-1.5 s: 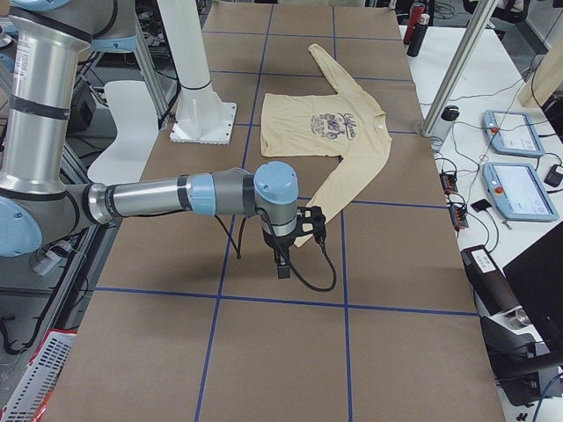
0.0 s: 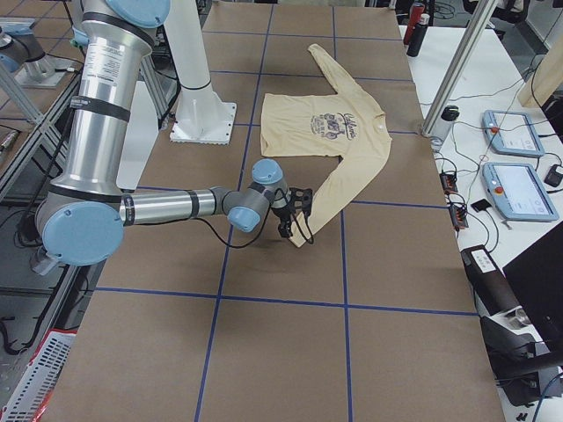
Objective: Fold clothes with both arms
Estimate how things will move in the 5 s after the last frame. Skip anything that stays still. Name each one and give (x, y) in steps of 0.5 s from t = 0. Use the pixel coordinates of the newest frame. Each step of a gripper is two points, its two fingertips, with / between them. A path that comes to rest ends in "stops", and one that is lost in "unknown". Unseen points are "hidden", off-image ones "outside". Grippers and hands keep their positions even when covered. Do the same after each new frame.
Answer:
yellow long-sleeved shirt: (333, 137) (333, 137) (333, 137) (333, 137) (333, 137) (333, 137) (333, 133) (333, 129) (331, 125) (330, 122) (329, 120)
robot's right gripper: (294, 214)/(291, 235) (293, 217)/(290, 234) (289, 221)/(288, 234) (287, 226)/(286, 235) (286, 230)/(286, 230) (300, 220)/(300, 220) (330, 174)/(330, 175) (349, 124)/(349, 124) (353, 97)/(354, 98) (353, 77)/(353, 77) (347, 70)/(347, 70)

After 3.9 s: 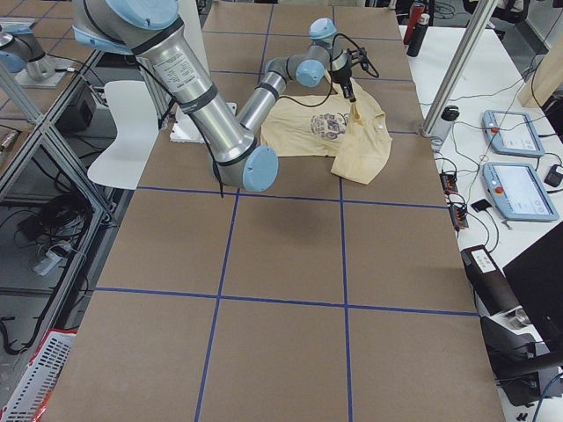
robot's left gripper: outside outside outside outside outside outside outside/(316, 5) (320, 11)/(315, 20) (319, 25)/(316, 33) (318, 35)/(317, 41) (318, 40)/(317, 46)
robot's right gripper: (353, 100)/(353, 100) (353, 78)/(353, 79) (347, 71)/(347, 71) (345, 63)/(345, 68) (344, 52)/(343, 63) (346, 65)/(346, 76) (344, 97)/(348, 110) (334, 137)/(342, 153) (319, 183)/(329, 203) (312, 195)/(322, 217) (311, 195)/(321, 218)

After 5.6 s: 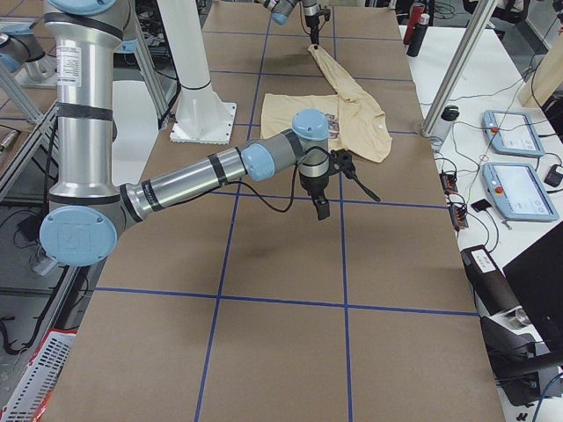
robot's left gripper: (317, 45)/(316, 50) (316, 47)/(315, 50) (315, 48)/(314, 49) (314, 49)/(314, 49) (323, 47)/(323, 47) (335, 43)/(335, 43) (349, 56)/(349, 56) (347, 91)/(347, 91) (348, 120)/(350, 122) (346, 122)/(357, 131) (333, 109)/(339, 119)
robot's right gripper: (311, 195)/(321, 218) (311, 195)/(321, 218) (312, 195)/(322, 218) (312, 195)/(322, 218) (313, 196)/(322, 218) (313, 196)/(323, 218) (313, 196)/(323, 218) (313, 196)/(322, 219) (313, 196)/(322, 218) (313, 195)/(323, 218) (314, 180)/(320, 203)

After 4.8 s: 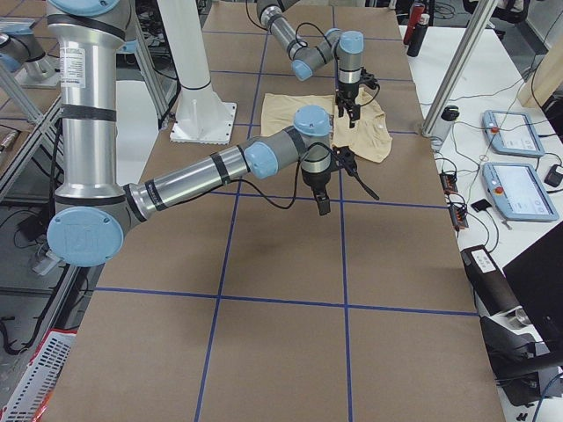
robot's left gripper: (341, 118)/(351, 128) (321, 97)/(325, 106) (292, 89)/(292, 97) (276, 89)/(274, 97) (270, 91)/(269, 99) (269, 96)/(268, 101) stops
robot's right gripper: (315, 190)/(323, 213) (306, 166)/(309, 187) (276, 147)/(275, 166) (258, 142)/(255, 160) (259, 134)/(256, 150) (259, 134)/(256, 149) (259, 134)/(256, 150) (259, 140)/(256, 155) (260, 145)/(258, 160) (266, 145)/(263, 158) (269, 147)/(265, 157)

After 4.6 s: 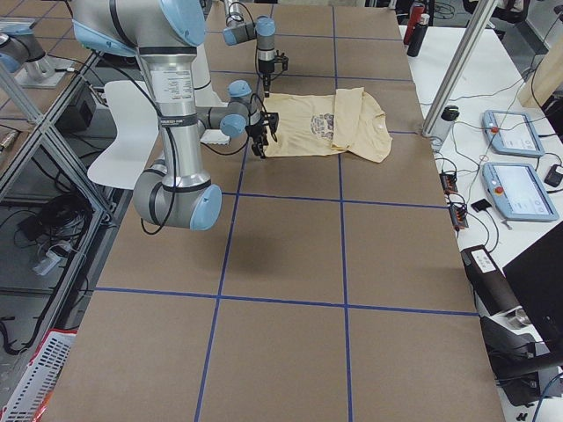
yellow long-sleeved shirt: (327, 125) (327, 125) (327, 125) (327, 125) (327, 125) (323, 124) (318, 121) (312, 119) (307, 120) (302, 122) (298, 124)
robot's left gripper: (267, 98)/(267, 98) (267, 97)/(267, 98) (267, 97)/(267, 97) (267, 97)/(267, 97) (267, 97)/(267, 97) (267, 97)/(267, 97) (266, 96)/(266, 96) (255, 83)/(255, 83) (236, 57)/(235, 57) (243, 56)/(242, 56) (277, 68)/(277, 68)
robot's right gripper: (266, 146)/(264, 158) (269, 148)/(266, 156) (271, 146)/(267, 154) (272, 146)/(268, 154) (272, 149)/(268, 158) (270, 150)/(267, 156) (267, 151)/(267, 151) (260, 136)/(260, 137) (227, 114)/(227, 114) (239, 114)/(239, 114) (281, 123)/(281, 124)

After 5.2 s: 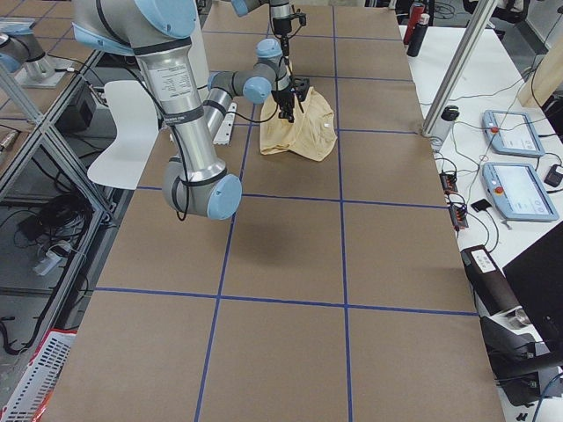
robot's left gripper: (286, 66)/(287, 66) (302, 69)/(302, 70) (310, 85)/(310, 86) (311, 85)/(311, 88) (302, 75)/(301, 83) (280, 86)/(278, 94) (273, 92)/(272, 99) (272, 94)/(271, 100) (272, 96)/(271, 101) (271, 98)/(271, 99) (274, 95)/(274, 95)
robot's right gripper: (291, 122)/(291, 122) (308, 125)/(308, 125) (314, 141)/(314, 141) (320, 139)/(318, 147) (329, 134)/(326, 150) (332, 139)/(330, 156) stops

